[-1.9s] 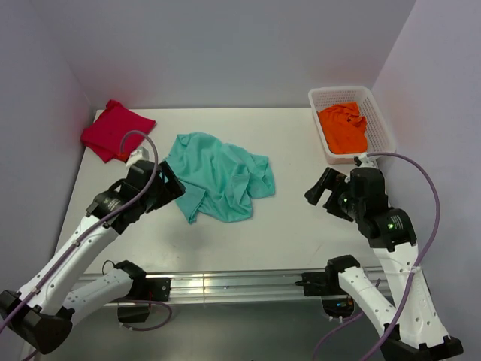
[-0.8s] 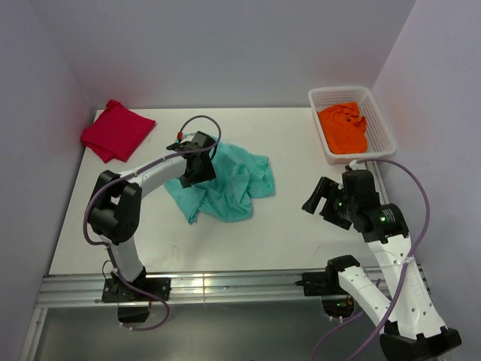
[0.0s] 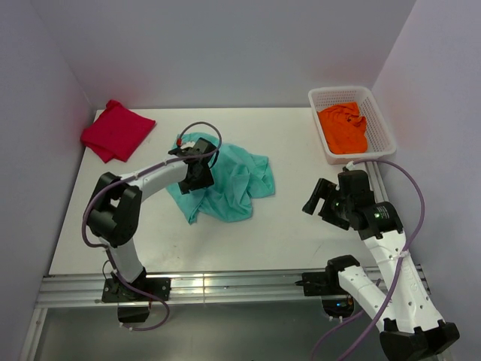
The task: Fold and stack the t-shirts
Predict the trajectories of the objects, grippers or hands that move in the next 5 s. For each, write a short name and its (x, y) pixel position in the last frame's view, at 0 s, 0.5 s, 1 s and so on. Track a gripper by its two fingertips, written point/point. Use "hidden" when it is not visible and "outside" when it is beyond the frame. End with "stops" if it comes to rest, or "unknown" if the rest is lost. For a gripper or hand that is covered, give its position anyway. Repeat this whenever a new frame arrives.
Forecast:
teal t-shirt: (219, 177) (219, 177) (220, 177) (220, 176) (219, 177) (217, 179) (217, 179) (217, 179) (217, 179) (217, 179) (206, 169)
robot's left gripper: (190, 191)/(206, 186) (191, 195)/(206, 189) (195, 192)/(200, 191) (188, 174)/(188, 174) (176, 188)/(176, 188) (169, 195)/(169, 195) (168, 195)/(168, 195) (168, 196)/(168, 196) (167, 197)/(167, 197) (166, 197)/(166, 197) (150, 169)/(150, 169)
robot's right gripper: (303, 209)/(326, 219) (303, 209)/(326, 219) (303, 208)/(325, 218) (279, 180)/(302, 187) (230, 175)/(252, 177) (220, 177)/(242, 178) (235, 189)/(247, 189) (241, 188)/(242, 188) (236, 179)/(245, 179) (242, 179)/(242, 179) (265, 153)/(265, 153)

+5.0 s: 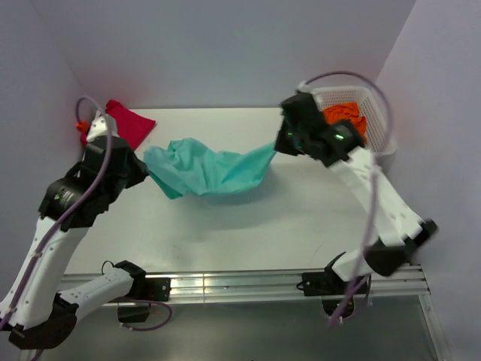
teal t-shirt: (205, 168) (230, 176) (232, 129) (225, 135) (236, 170) (238, 175) (237, 178) (237, 179) (234, 176) (228, 173) (226, 172)
robot's left gripper: (144, 165)/(144, 165) (156, 136)/(156, 136) (147, 67)/(147, 67) (128, 137)/(128, 137) (157, 205)/(157, 205) (156, 223)/(157, 222) (151, 208)/(170, 189) (182, 175)/(186, 173) (180, 180)/(180, 180) (171, 184)/(171, 184) (149, 164)/(166, 150)
robot's right gripper: (277, 146)/(277, 146) (308, 141)/(308, 141) (315, 83)/(315, 83) (316, 153)/(316, 153) (297, 207)/(297, 207) (302, 221)/(302, 221) (298, 216)/(320, 231) (293, 180)/(293, 180) (278, 155)/(278, 155) (268, 148)/(274, 151) (277, 122)/(300, 132)

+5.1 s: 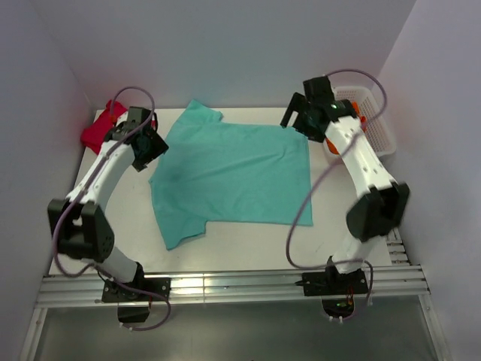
robot's left gripper: (147, 166)/(162, 153) (154, 241)/(166, 230) (161, 252)/(171, 240) (165, 254)/(173, 244) (171, 244)/(172, 242) (170, 234)/(170, 234) (165, 233)/(165, 233) (165, 232)/(165, 232) (164, 230)/(164, 230) stops
robot's right gripper: (283, 126)/(307, 137) (300, 216)/(325, 226) (306, 217)/(332, 229) (307, 219)/(334, 230) (304, 218)/(330, 229) (300, 230)/(323, 243) (298, 223)/(317, 235) (303, 221)/(309, 225) (301, 217)/(312, 224) (301, 210)/(319, 220) (305, 221)/(316, 228)

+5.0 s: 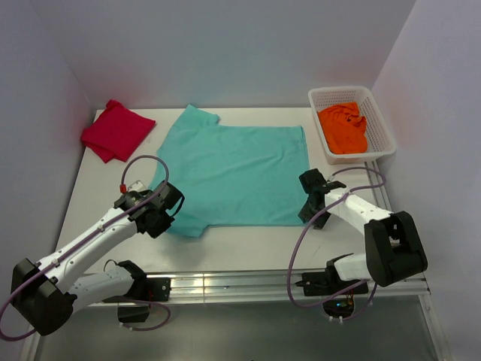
teal t-shirt: (225, 174) (227, 175) (228, 174) (231, 165) (234, 159) stops
robot's left gripper: (163, 228)/(163, 228) (162, 221)/(162, 221) (167, 211)/(167, 211) (168, 183)/(168, 183) (172, 157)/(182, 153) (162, 151)/(181, 140) (154, 205)/(171, 193) (155, 208)/(171, 196) (156, 211)/(170, 200) (161, 204)/(171, 196) (168, 197)/(168, 197)
robot's right gripper: (305, 221)/(315, 227) (310, 225)/(310, 225) (309, 202)/(309, 202) (309, 181)/(309, 181) (305, 163)/(308, 165) (301, 156)/(322, 167) (304, 187)/(326, 201) (298, 181)/(319, 193) (307, 180)/(325, 192) (316, 181)/(318, 182) (318, 183)/(318, 183)

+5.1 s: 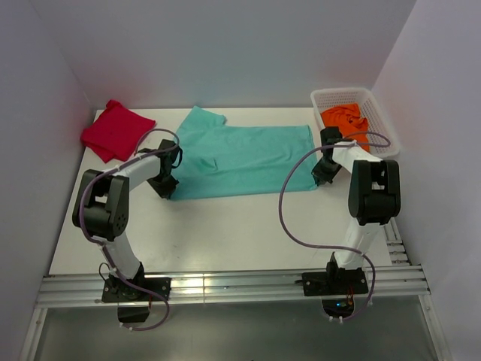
teal t-shirt: (238, 158) (240, 180) (239, 195) (238, 199) (238, 199) (238, 199) (238, 199) (238, 199) (238, 199) (236, 198) (225, 193)
robot's left gripper: (167, 197)/(167, 197) (158, 214)/(158, 214) (158, 233)/(162, 229) (159, 179)/(174, 168) (182, 124)/(193, 117) (192, 133)/(201, 126) (195, 138)/(203, 133) (199, 138)/(202, 137) (199, 141)/(199, 141) (189, 144)/(189, 144) (169, 141)/(169, 141)
robot's right gripper: (318, 184)/(318, 184) (324, 210)/(324, 210) (320, 218)/(336, 234) (321, 204)/(338, 220) (318, 194)/(335, 209) (321, 200)/(339, 214) (321, 195)/(338, 209) (322, 191)/(339, 205) (319, 171)/(336, 183) (308, 153)/(324, 162) (292, 146)/(308, 155)

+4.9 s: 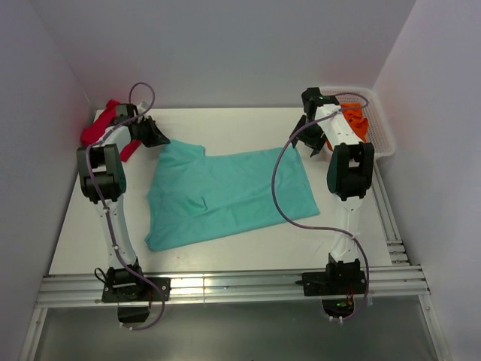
teal t-shirt: (225, 193) (225, 193) (225, 193) (225, 193) (226, 193) (226, 192) (226, 190) (227, 193) (228, 201) (229, 206) (229, 206)
robot's left gripper: (170, 141)/(170, 141) (174, 141)/(174, 141) (182, 140)/(182, 140) (182, 139)/(182, 139) (183, 139)/(183, 139) (182, 134)/(182, 134) (175, 134)/(175, 134) (170, 148)/(170, 148) (163, 168)/(163, 168) (157, 196)/(173, 191) (156, 189)/(165, 184)
robot's right gripper: (295, 147)/(311, 156) (286, 137)/(301, 146) (288, 141)/(296, 146) (294, 144)/(295, 144) (296, 145)/(296, 145) (297, 144)/(297, 144) (301, 140)/(301, 140) (305, 147)/(305, 147) (309, 164)/(309, 164) (303, 184)/(320, 193) (301, 168)/(316, 177)

